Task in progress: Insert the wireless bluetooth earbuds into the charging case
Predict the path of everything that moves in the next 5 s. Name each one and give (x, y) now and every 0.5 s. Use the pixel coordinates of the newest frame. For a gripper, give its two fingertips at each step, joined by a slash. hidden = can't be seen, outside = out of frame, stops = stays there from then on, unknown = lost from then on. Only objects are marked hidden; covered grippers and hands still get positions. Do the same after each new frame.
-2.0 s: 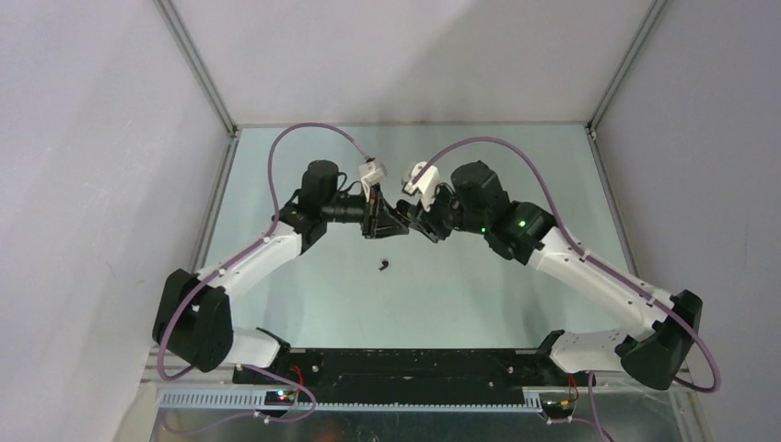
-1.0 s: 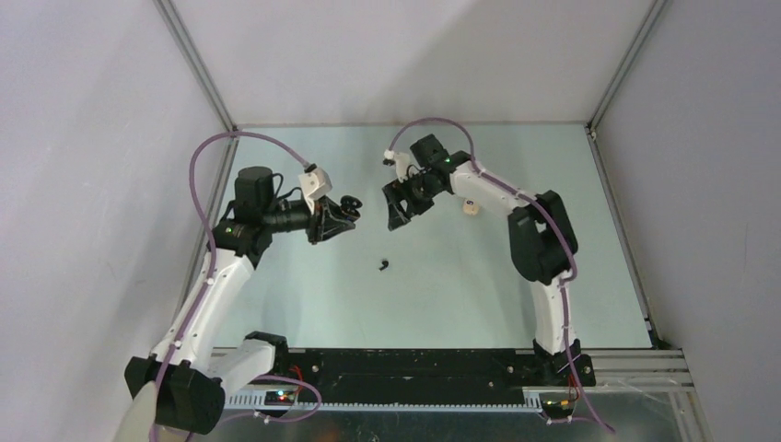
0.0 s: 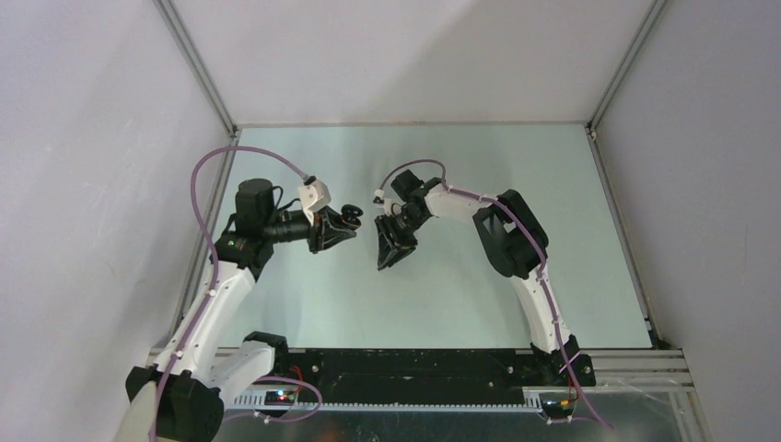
black charging case: (351, 216) (351, 216) (351, 217) (351, 217) (351, 217) (351, 217) (352, 218) (352, 218) (354, 217) (370, 207) (383, 198)
black earbud: (383, 265) (382, 266) (380, 266) (379, 265) (379, 265) (379, 265) (386, 254) (394, 243) (400, 233) hidden hidden
robot's left gripper: (353, 225)/(356, 232) (354, 225)/(356, 232) (354, 225)/(356, 232) (354, 226)/(356, 233) (354, 226)/(357, 234) (354, 226)/(357, 234) (354, 226)/(357, 234) (354, 226)/(357, 234) (356, 227)/(358, 234) (374, 212)/(375, 218) (388, 212)/(388, 217)
robot's right gripper: (380, 265)/(388, 265) (379, 262)/(384, 262) (375, 261)/(384, 261) (384, 250)/(390, 244) (378, 261)/(383, 255) (376, 265)/(381, 260) (377, 268)/(380, 264) (380, 266)/(381, 263) (404, 217)/(405, 214) (430, 165)/(432, 161) (405, 191)/(407, 186)

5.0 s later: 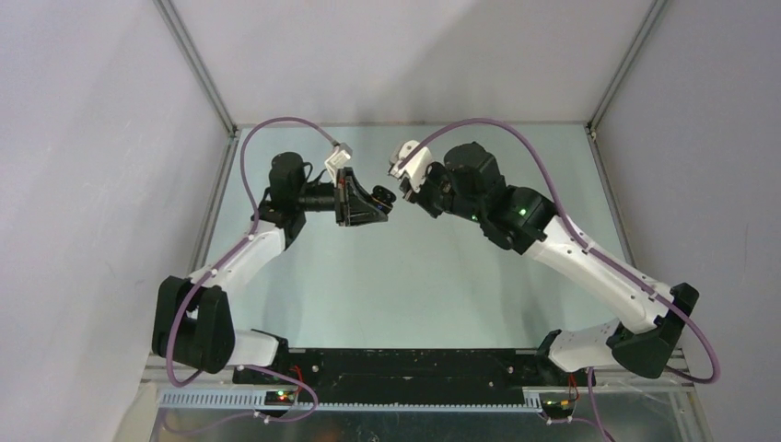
black charging case: (383, 198) (385, 201) (386, 203) (384, 206) (384, 208) (383, 209) (383, 209) (383, 209) (386, 210) (389, 225) (390, 242)
robot's left gripper: (387, 212)/(388, 217) (391, 216)/(391, 221) (391, 217)/(391, 222) (390, 217)/(391, 222) (390, 221)/(390, 226) (390, 222)/(390, 227) (389, 221)/(389, 226) (389, 221)/(390, 226) (390, 224)/(390, 229) (393, 239)/(392, 246) (393, 251)/(391, 258)
robot's right gripper: (407, 189)/(409, 184) (399, 195)/(401, 191) (395, 199)/(398, 195) (390, 205)/(392, 201) (388, 212)/(394, 200) (386, 222)/(395, 202) (384, 225)/(394, 204) (384, 226)/(394, 203) (392, 224)/(403, 198) (399, 210)/(413, 186) (393, 225)/(403, 200)

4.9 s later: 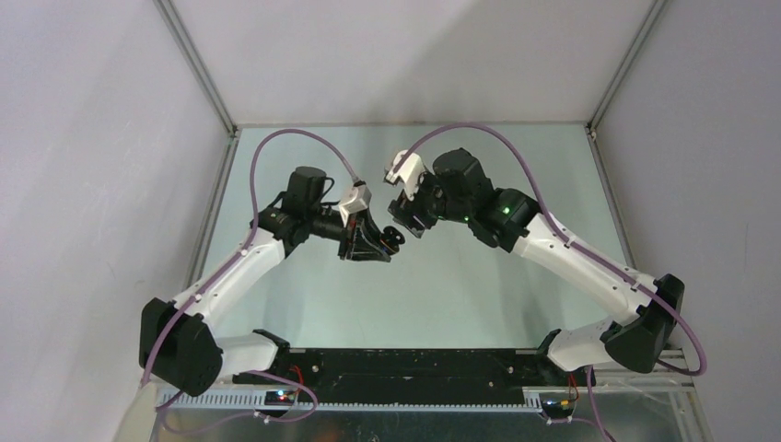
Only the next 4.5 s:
black charging case: (392, 239) (391, 233) (392, 208) (391, 191) (387, 199) stops
robot's left gripper: (393, 251)/(391, 258) (395, 244)/(394, 251) (398, 218)/(400, 222) (390, 200)/(394, 199) (389, 213)/(393, 210) (386, 212)/(404, 199) (356, 199)/(379, 199) (252, 187)/(293, 201) (259, 217)/(298, 231) (240, 213)/(282, 219)
robot's right gripper: (394, 219)/(406, 194) (394, 242)/(400, 213) (432, 191)/(458, 163) (458, 171)/(489, 155) (452, 175)/(481, 158) (453, 174)/(483, 156) (503, 157)/(541, 143) (525, 192)/(569, 177) (512, 216)/(552, 201) (547, 194)/(594, 190)

